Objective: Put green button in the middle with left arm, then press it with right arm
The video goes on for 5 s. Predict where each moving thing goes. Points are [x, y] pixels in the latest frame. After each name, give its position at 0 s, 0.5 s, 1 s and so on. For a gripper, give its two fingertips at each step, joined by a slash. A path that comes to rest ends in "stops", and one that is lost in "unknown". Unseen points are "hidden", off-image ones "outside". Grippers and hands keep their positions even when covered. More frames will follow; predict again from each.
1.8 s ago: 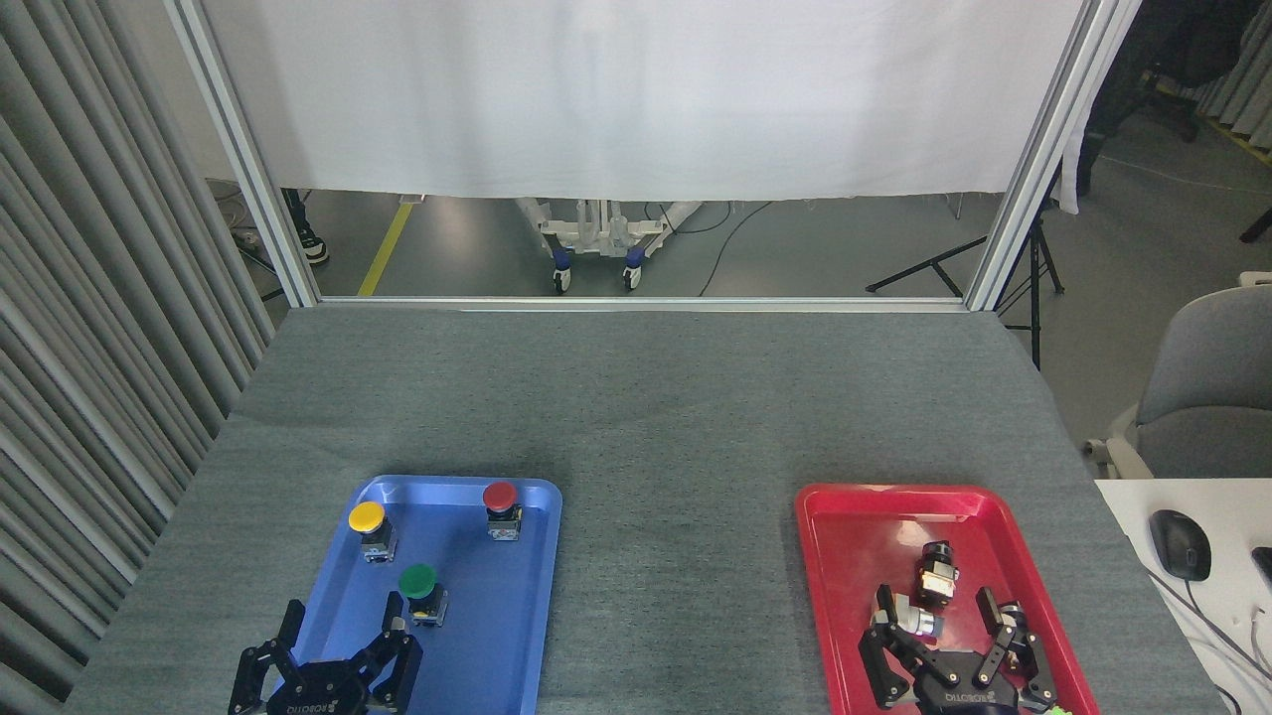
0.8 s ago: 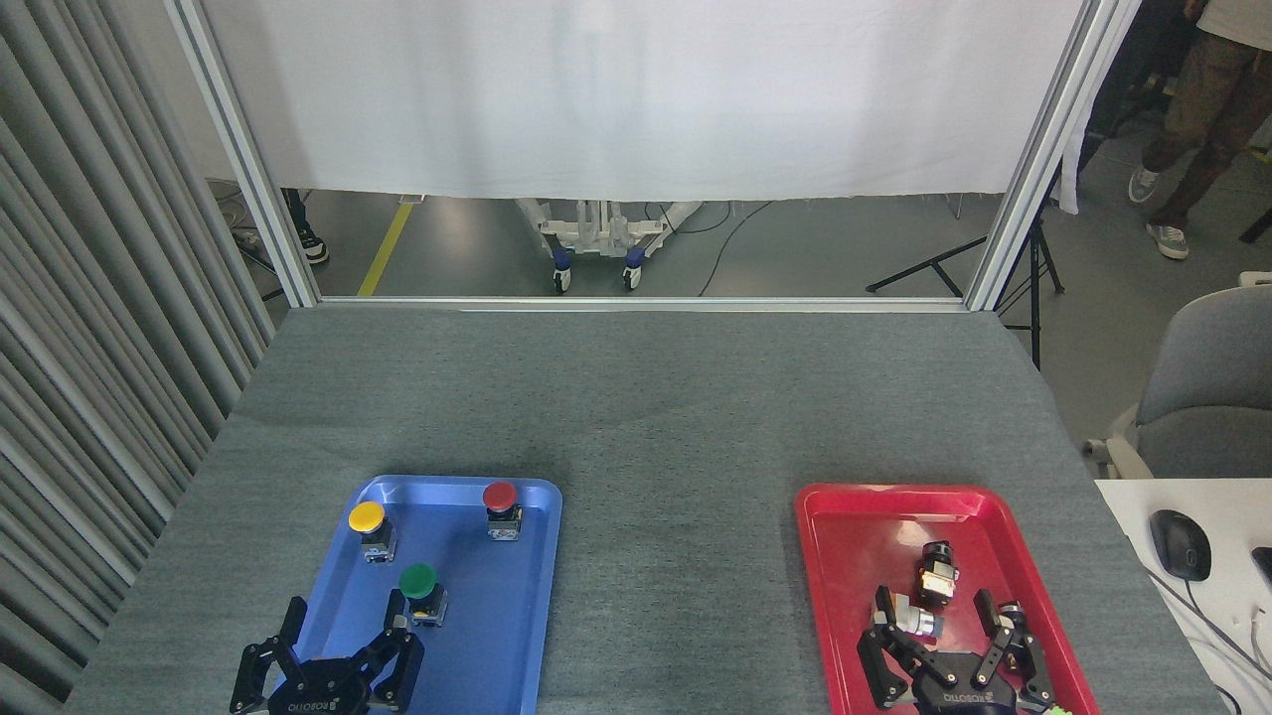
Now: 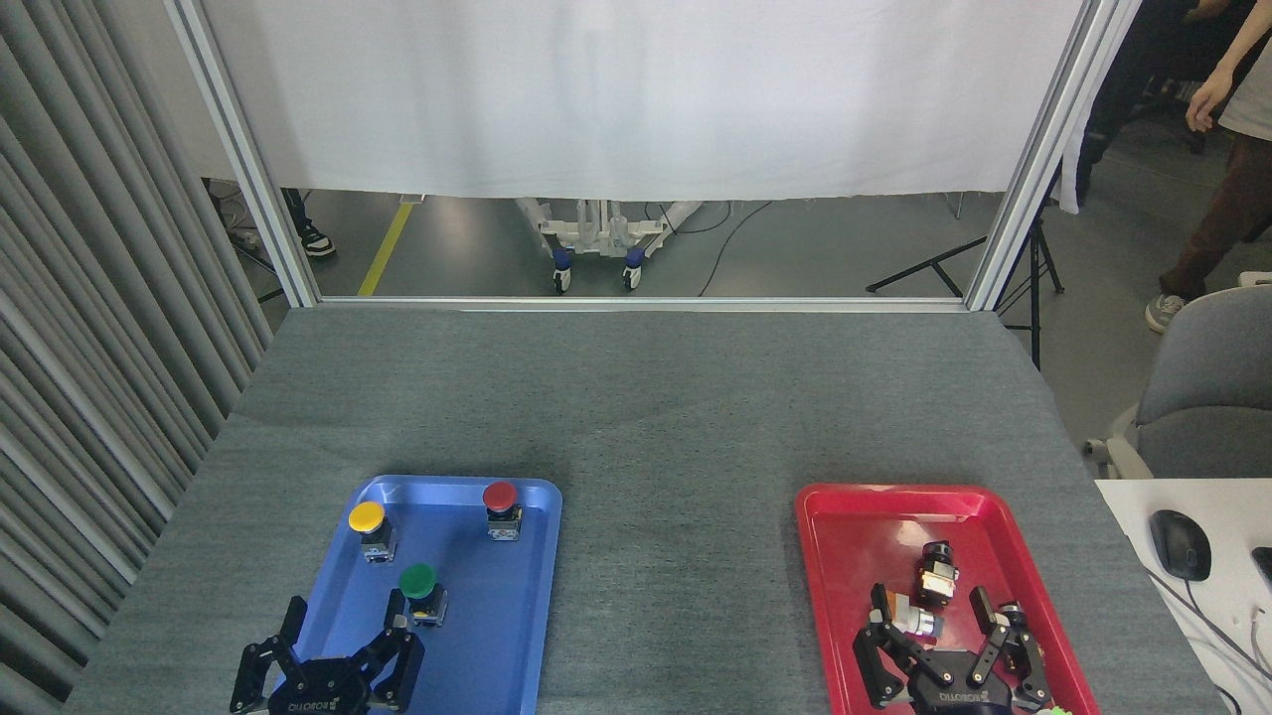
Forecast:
green push button: [421, 594] [421, 594] [421, 594] [421, 594] [421, 594] [421, 594] [421, 594] [421, 594] [426, 594] [461, 578] [566, 562]
robot's left gripper: [298, 593]/[388, 584] [297, 591]/[388, 582] [299, 591]/[389, 583] [300, 590]/[390, 583] [307, 594]/[396, 588] [331, 603]/[415, 601] [361, 597]/[439, 598] [387, 586]/[451, 589] [417, 581]/[434, 582] [451, 570]/[451, 570] [576, 540]/[576, 540]

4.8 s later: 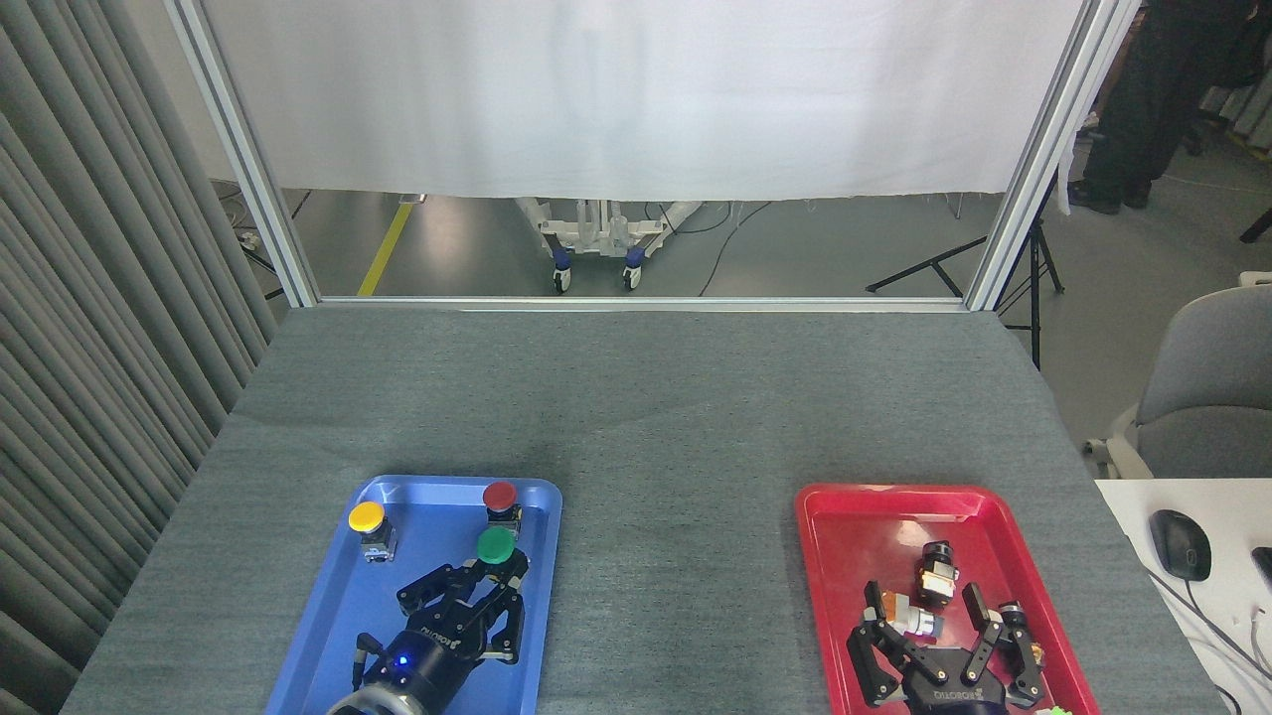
green push button: [499, 558] [655, 566] [691, 590] [688, 608] stops
robot's left gripper: [507, 546]/[507, 546] [663, 551]/[663, 551] [698, 575]/[704, 581] [663, 567]/[721, 619] [663, 561]/[724, 612] [488, 525]/[569, 542] [331, 592]/[420, 589] stops
robot's right gripper: [964, 584]/[873, 583] [964, 584]/[873, 584] [964, 584]/[873, 584] [965, 585]/[874, 585] [961, 586]/[870, 587] [930, 584]/[844, 587] [863, 554]/[822, 556] [731, 544]/[731, 544] [685, 563]/[685, 563] [680, 586]/[680, 586] [757, 536]/[683, 551]

